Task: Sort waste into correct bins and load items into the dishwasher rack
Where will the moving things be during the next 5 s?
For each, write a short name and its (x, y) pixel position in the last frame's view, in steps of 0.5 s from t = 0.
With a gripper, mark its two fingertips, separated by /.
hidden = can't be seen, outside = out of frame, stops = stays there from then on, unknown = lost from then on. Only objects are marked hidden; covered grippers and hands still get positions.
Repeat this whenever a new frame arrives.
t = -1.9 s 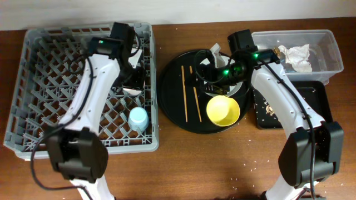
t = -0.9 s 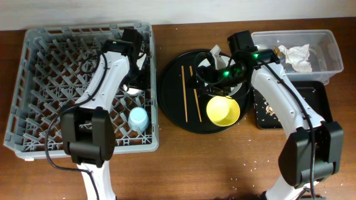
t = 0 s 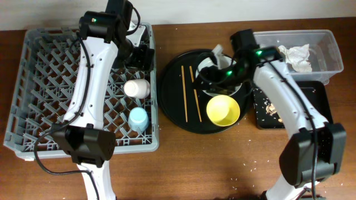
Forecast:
yellow bowl: (223, 111) (223, 111) (223, 111) (223, 111) (211, 85) (200, 62) hidden (120, 31) (121, 35) (123, 39) (129, 41)
robot's left gripper: (132, 66)/(154, 68) (184, 86)/(205, 93) (200, 104)/(219, 109) (203, 106)/(214, 108) (207, 110)/(207, 110) (178, 55)/(178, 55) (109, 14)/(109, 14) (113, 30)/(113, 30) (113, 35)/(113, 35) (115, 38)/(115, 38) (118, 39)/(118, 39)
robot's right gripper: (192, 86)/(206, 90) (270, 55)/(297, 66) (274, 58)/(301, 70) stops

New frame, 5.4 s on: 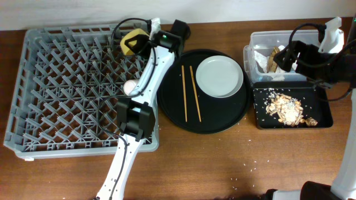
yellow bowl: (134, 43) (136, 53) hidden (135, 52) stops
light grey plate: (219, 76) (219, 76) (219, 76) (219, 76) (219, 76) (218, 76) (216, 77) (216, 77) (216, 77) (214, 74) (207, 64)
robot's left gripper: (128, 44)/(134, 47) (132, 48)/(144, 54) (153, 42)/(177, 45) (193, 65)/(207, 68) (194, 67)/(207, 68) (197, 73)/(208, 74) (198, 68)/(209, 69) (192, 66)/(203, 68) (194, 68)/(203, 70) (196, 70)/(201, 71) (198, 71)/(198, 71)

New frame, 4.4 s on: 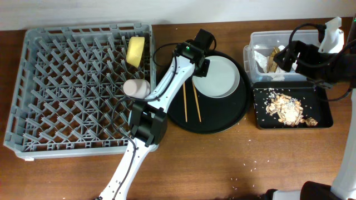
light grey plate: (216, 77) (209, 66) (201, 55) hidden (96, 23) (101, 29) (108, 37) (110, 45) stops
robot's left gripper: (196, 69)/(201, 71) (198, 71)/(198, 71) (178, 45)/(178, 45) (94, 14)/(94, 14) (80, 23)/(80, 23) (84, 27)/(84, 27) (97, 35)/(98, 35) (95, 36)/(116, 45) (153, 59)/(173, 63) (180, 82)/(200, 84) (182, 90)/(192, 90)

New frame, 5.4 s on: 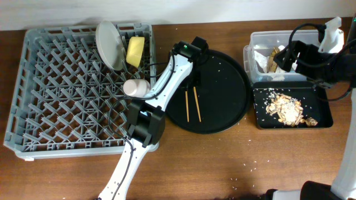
wooden chopstick: (186, 93) (179, 89) (171, 84) (155, 93) (136, 105) (122, 115) (122, 117) hidden hidden hidden (122, 117)
wooden chopstick: (195, 94) (195, 94) (195, 94) (195, 94) (195, 94) (195, 94) (195, 94) (195, 94) (195, 94) (195, 94) (193, 87)
robot's left gripper: (188, 90)/(188, 90) (186, 88)/(186, 88) (176, 70)/(176, 70) (114, 98)/(114, 98) (111, 100)/(111, 100) (106, 97)/(122, 96) (144, 79)/(159, 79) (179, 76)/(194, 76) (189, 90)/(200, 91) (195, 96)/(200, 96) (196, 97)/(196, 97)

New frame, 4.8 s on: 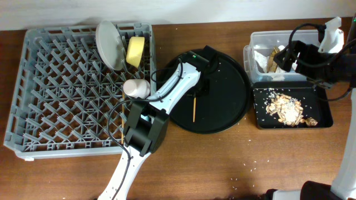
wooden chopstick: (195, 94) (191, 76) (153, 86) (124, 100) (120, 112) (120, 117) stops
robot's left gripper: (197, 96)/(197, 96) (194, 75)/(194, 75) (162, 74)/(162, 74) (121, 103)/(121, 103) (112, 111)/(114, 110) (106, 98)/(122, 96) (122, 74)/(147, 77) (99, 83)/(137, 87) stops
robot's right gripper: (274, 58)/(301, 70) (274, 58)/(301, 70) (274, 58)/(301, 70) (274, 58)/(301, 70) (274, 58)/(301, 70) (274, 58)/(301, 70) (274, 58)/(301, 70) (274, 58)/(301, 70) (262, 76)/(298, 72) (243, 118)/(272, 112) (236, 126)/(263, 119)

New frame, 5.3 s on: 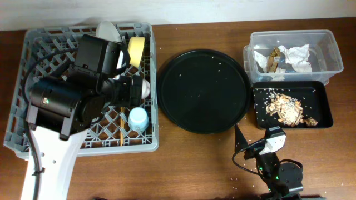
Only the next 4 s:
robot's left gripper: (99, 83)/(136, 87) (99, 84)/(136, 88) (68, 96)/(106, 91) (68, 127)/(101, 119) (79, 128)/(111, 124) (83, 129)/(114, 127) stops

